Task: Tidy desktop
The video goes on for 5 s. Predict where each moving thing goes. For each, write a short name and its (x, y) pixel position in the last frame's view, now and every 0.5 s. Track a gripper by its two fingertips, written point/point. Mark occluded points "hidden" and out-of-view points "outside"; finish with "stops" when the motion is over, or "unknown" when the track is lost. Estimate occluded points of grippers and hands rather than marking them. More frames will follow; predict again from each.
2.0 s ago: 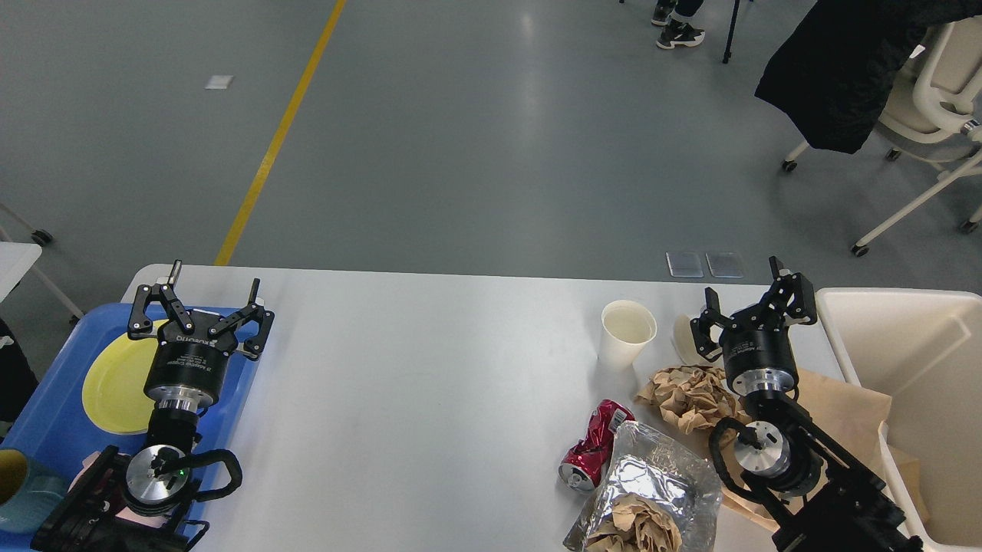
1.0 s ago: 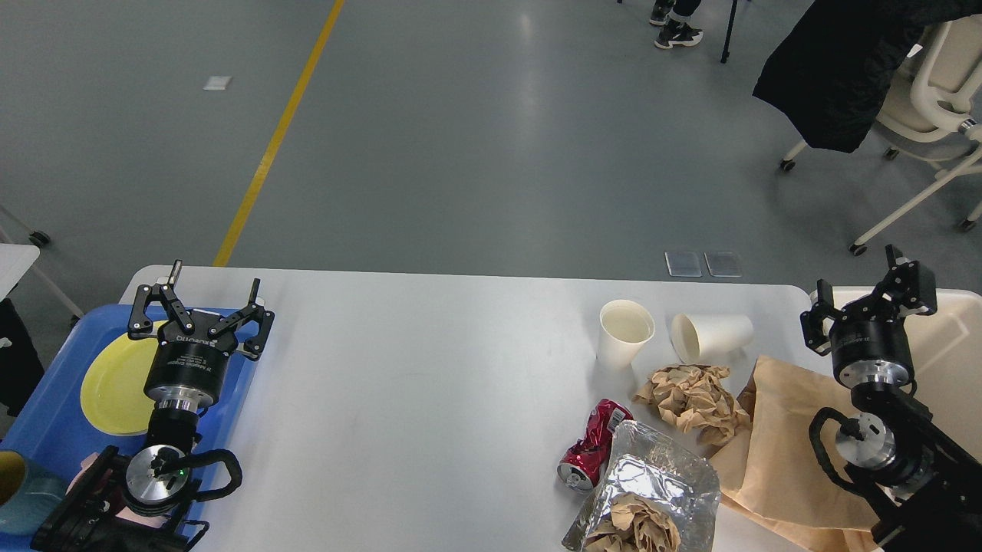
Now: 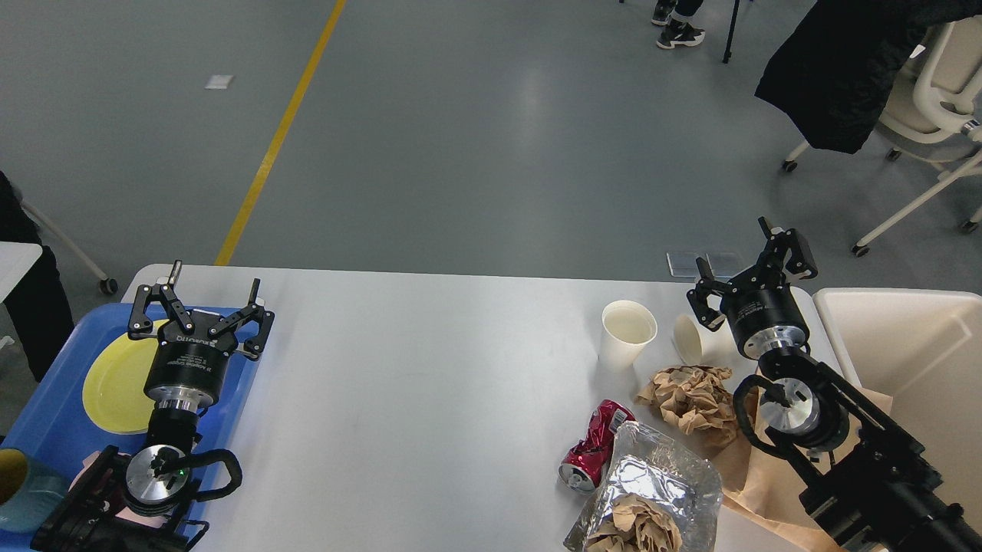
robot's right gripper: (749, 217)/(694, 255) (752, 169)/(699, 216) (714, 192)/(747, 235) (692, 276)/(762, 298) (794, 298)/(900, 302) (850, 314)/(954, 340) (866, 411)/(953, 441) (833, 445)/(905, 480) (806, 471)/(862, 499) (820, 495)/(820, 495) (829, 494)/(829, 494)

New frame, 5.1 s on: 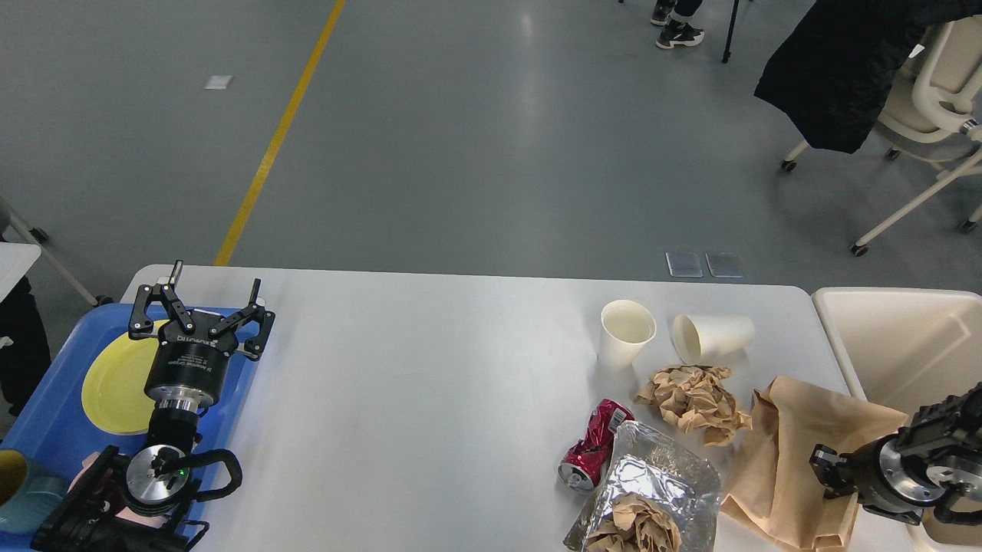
brown paper bag: (807, 465) (832, 426) (874, 393) (926, 344) (967, 416) (956, 437) (939, 442) (930, 458) stops
robot's right gripper: (829, 495)/(829, 495) (863, 441)/(863, 441) (911, 404)/(911, 404) outside outside outside (936, 452)/outside (943, 427)/outside (883, 326)/(953, 357) (776, 283)/(865, 290) (747, 241)/(845, 252)

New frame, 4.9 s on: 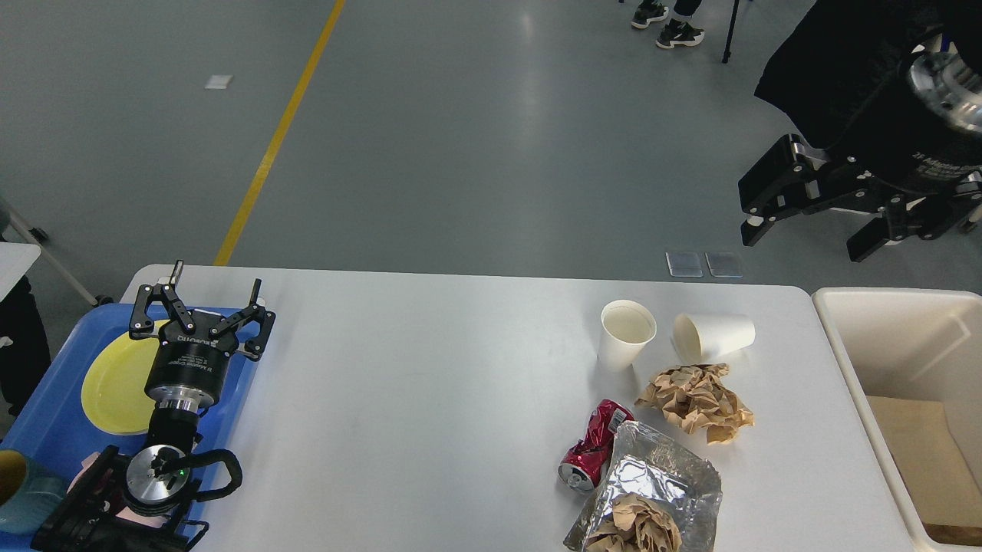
silver foil tray: (649, 495) (649, 495) (649, 495) (648, 496) (646, 497) (649, 480) (661, 425) (672, 370) (732, 315) (816, 323) (926, 372)
crumpled brown paper: (635, 529) (635, 529) (635, 529) (633, 530) (629, 532) (631, 510) (636, 442) (641, 375) (698, 323) (780, 328) (895, 366)
robot's right gripper: (748, 241)/(846, 252) (725, 337)/(812, 353) (715, 468)/(786, 500) (697, 501)/(755, 533) (676, 527)/(709, 547) (687, 543)/(687, 543) (687, 540)/(687, 540) (698, 439)/(698, 439) (789, 334)/(789, 334) (881, 353)/(881, 353) outside

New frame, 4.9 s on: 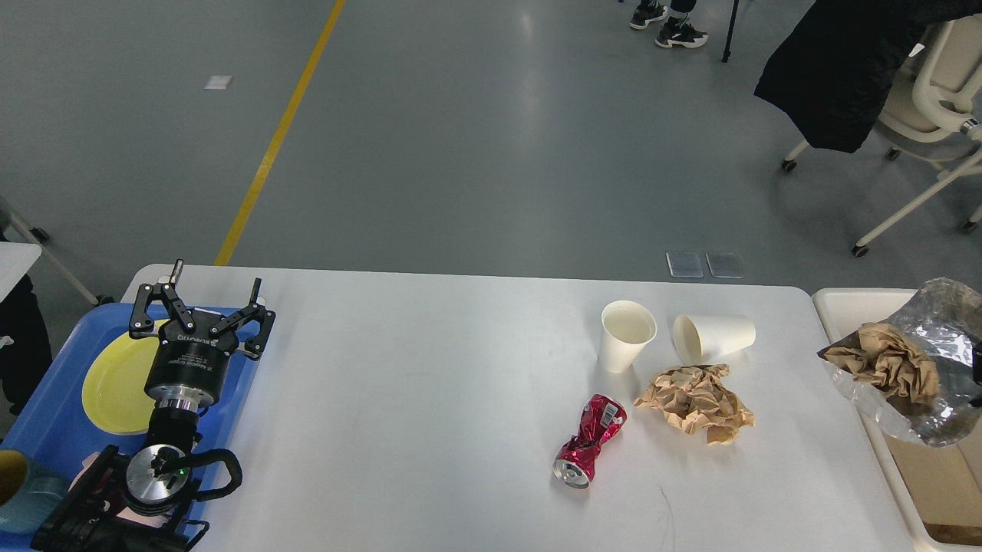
silver foil tray: (918, 363) (968, 419) (947, 440) (926, 435) (902, 436) (893, 425) stops
crumpled brown paper: (884, 360) (950, 402) (915, 440) (899, 437) hidden hidden hidden hidden hidden hidden hidden
robot's right gripper: (972, 402)/(972, 402) outside outside (926, 456)/(980, 511) (945, 437)/outside (915, 339)/(980, 379) (749, 279)/(830, 289) (712, 307)/(806, 322) (712, 305)/(794, 328) (687, 335)/(735, 384) (679, 359)/(720, 410)

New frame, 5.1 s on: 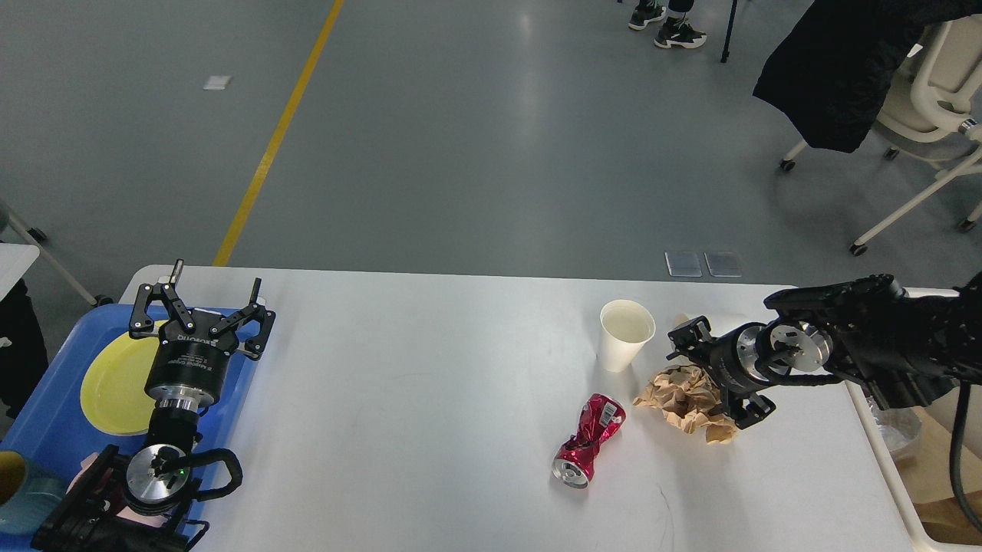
crumpled brown paper: (695, 400) (690, 417) (698, 428) (733, 424) (807, 366) (882, 328) (936, 378) (951, 458) (941, 486) (940, 491) (936, 495)
robot's right gripper: (670, 359)/(709, 408) (669, 386)/(698, 422) (688, 419)/(688, 419) (726, 417)/(726, 417) (792, 338)/(792, 338) (834, 323)/(834, 323) outside (973, 449)/(973, 449) (947, 466)/(955, 472) (928, 447)/outside (935, 435)/outside

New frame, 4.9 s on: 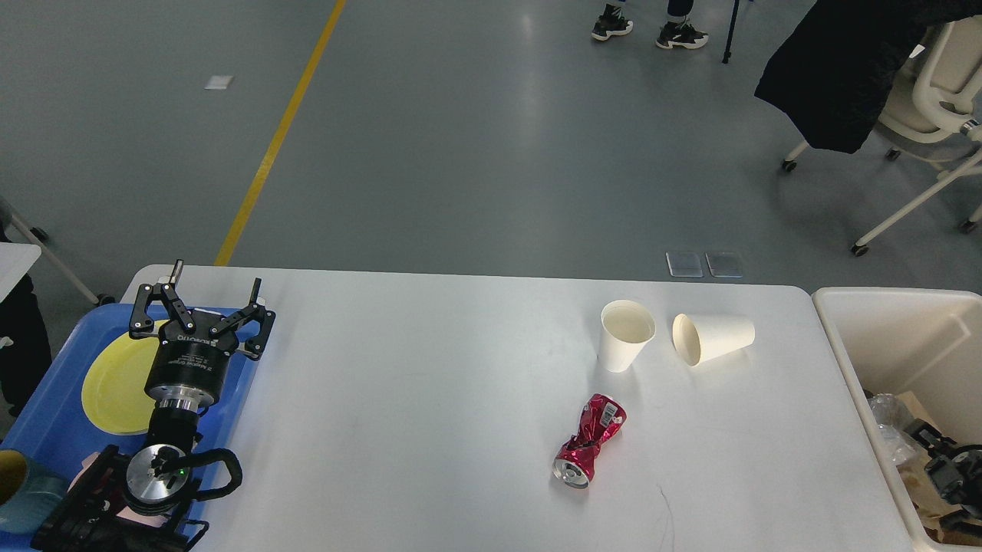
white paper cup: (624, 334) (624, 334) (624, 334) (624, 334) (624, 334) (624, 334) (624, 334) (625, 337) (630, 345) (654, 322) (742, 354)
robot's right gripper: (932, 443)/outside (920, 378)/outside (803, 312)/(888, 319) (736, 284)/(830, 286) (728, 267)/(815, 277) (656, 322)/(718, 348) (626, 335)/(670, 372) (638, 348)/(660, 371) (642, 374)/(642, 374) (666, 343)/(666, 343) (769, 362)/(769, 362)

